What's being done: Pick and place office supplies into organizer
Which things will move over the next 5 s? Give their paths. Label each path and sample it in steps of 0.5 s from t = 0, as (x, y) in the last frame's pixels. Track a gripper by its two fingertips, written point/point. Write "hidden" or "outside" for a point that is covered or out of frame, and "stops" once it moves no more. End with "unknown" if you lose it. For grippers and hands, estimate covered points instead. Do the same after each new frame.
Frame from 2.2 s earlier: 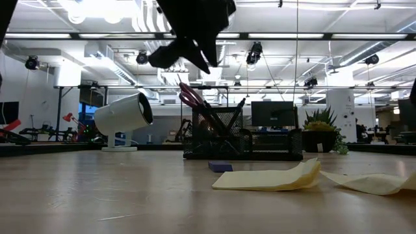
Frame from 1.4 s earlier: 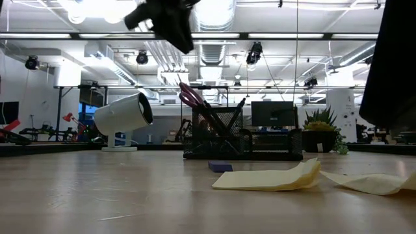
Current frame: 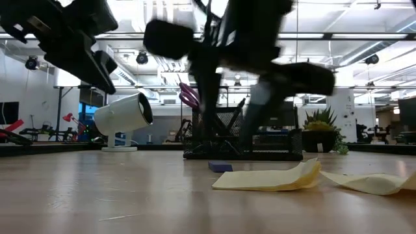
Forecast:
purple eraser: (220, 166) (220, 166) (211, 167) (208, 168) (214, 168) (221, 168) (224, 168) (222, 167) (223, 167) (225, 153) (222, 117)
robot's left gripper: (114, 91)/(110, 88) (110, 70)/(107, 63) (116, 41)/(114, 33) (117, 45)/(114, 37) (124, 44)/(119, 38) (132, 31)/(128, 24) (129, 35)/(126, 29) (125, 42)/(122, 36) stops
robot's right gripper: (210, 141)/(241, 147) (215, 157)/(240, 159) (202, 164)/(228, 168) (195, 175)/(222, 179) (215, 182)/(231, 184) (217, 167)/(225, 168) (222, 88)/(226, 88) (222, 151)/(243, 150) (205, 171)/(232, 172) (226, 178)/(236, 176) (213, 155)/(219, 154)

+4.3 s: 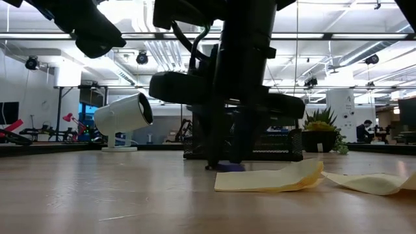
purple eraser: (227, 168) (223, 131) (220, 95) (217, 77) (217, 128) (216, 147) hidden hidden hidden hidden hidden
yellow sticky note pad: (271, 179) (271, 179) (271, 179) (271, 179) (271, 179) (271, 179) (271, 179) (271, 179) (271, 179) (271, 179) (262, 179)
small black rubber cap: hidden hidden hidden hidden hidden hidden hidden hidden hidden (370, 138) (369, 184)
robot's left gripper: (124, 41)/(121, 35) (124, 41)/(121, 35) (124, 28)/(120, 22) (117, 18)/(115, 12) (111, 32)/(109, 27) (113, 38)/(110, 34) (113, 36)/(111, 31) (114, 34)/(113, 29) (97, 48)/(92, 40) (135, 57)/(130, 48) (163, 96)/(156, 86)
robot's right gripper: (216, 175)/(233, 174) (227, 171)/(232, 170) (198, 92)/(203, 92) (213, 73)/(216, 73) (210, 124)/(213, 124) (211, 136)/(216, 134) (200, 119)/(210, 116) (231, 94)/(239, 94) (273, 94)/(271, 97) (351, 125)/(313, 118) (360, 189)/(313, 166)

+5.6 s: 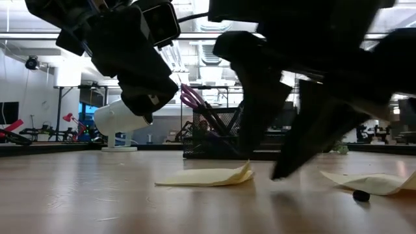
yellow sticky note pad: (207, 177) (204, 177) (203, 174) (205, 169) (251, 120) (276, 99) (270, 120) (266, 144) (267, 152) stops
robot's left gripper: (174, 94)/(169, 83) (173, 93)/(168, 82) (173, 92)/(168, 80) (160, 71)/(155, 58) (134, 69)/(130, 60) (132, 78)/(127, 69) (130, 80)/(126, 72) (124, 89)/(119, 81) (122, 87)/(116, 79) (123, 85)/(117, 78) (126, 80)/(121, 72)
robot's right gripper: (276, 181)/(248, 158) (248, 178)/(224, 155) (218, 175)/(209, 166) (210, 174)/(209, 174) (260, 89)/(260, 89) (265, 96)/(265, 96) (257, 124)/(257, 124) (251, 128)/(252, 127) (256, 109)/(259, 113) outside outside/(378, 177)

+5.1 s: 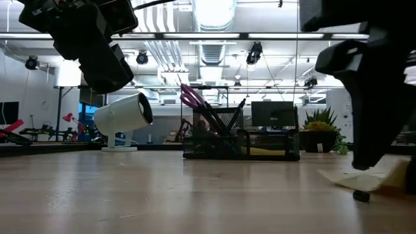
yellow sticky note: (373, 180) (356, 174) (344, 81) hidden hidden (246, 4) (269, 106) (286, 172) (286, 172) (286, 172) (289, 173)
robot's left gripper: (126, 80)/(121, 72) (126, 81)/(121, 72) (132, 71)/(127, 62) (157, 9)/outside outside outside (204, 8)/(196, 1) (175, 70)/(161, 65) (147, 105)/(131, 103) (123, 135)/(106, 134) (119, 139)/(102, 139)
robot's right gripper: outside/(365, 171) (356, 187)/(351, 184) (317, 68)/(317, 68) outside outside outside outside (347, 1)/(347, 2) (294, 99)/(286, 105) (279, 155)/(272, 147) (272, 189)/(269, 179)

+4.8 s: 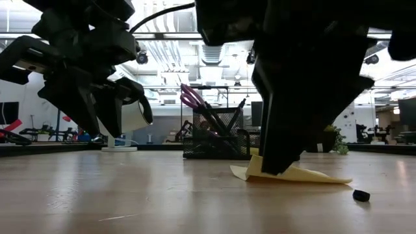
yellow sticky note: (286, 172) (290, 170) (279, 141) (267, 114) (266, 133) (266, 149) stops
robot's left gripper: (120, 138)/(103, 137) (112, 147)/(94, 147) (112, 147)/(94, 147) (113, 145)/(96, 145) (110, 148)/(94, 147) (113, 131)/(97, 126) outside outside outside stops
robot's right gripper: (271, 173)/(267, 164) (264, 184)/(264, 179) (252, 112)/(252, 112) (248, 115)/(248, 115) (255, 133)/(255, 133) (246, 83)/(247, 83) outside outside outside stops

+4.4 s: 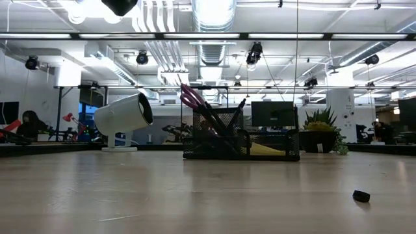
robot's left gripper: outside outside outside outside outside outside outside (150, 17)/(145, 5) (126, 38)/(121, 27) (124, 70)/(120, 60) (108, 42)/(98, 28)

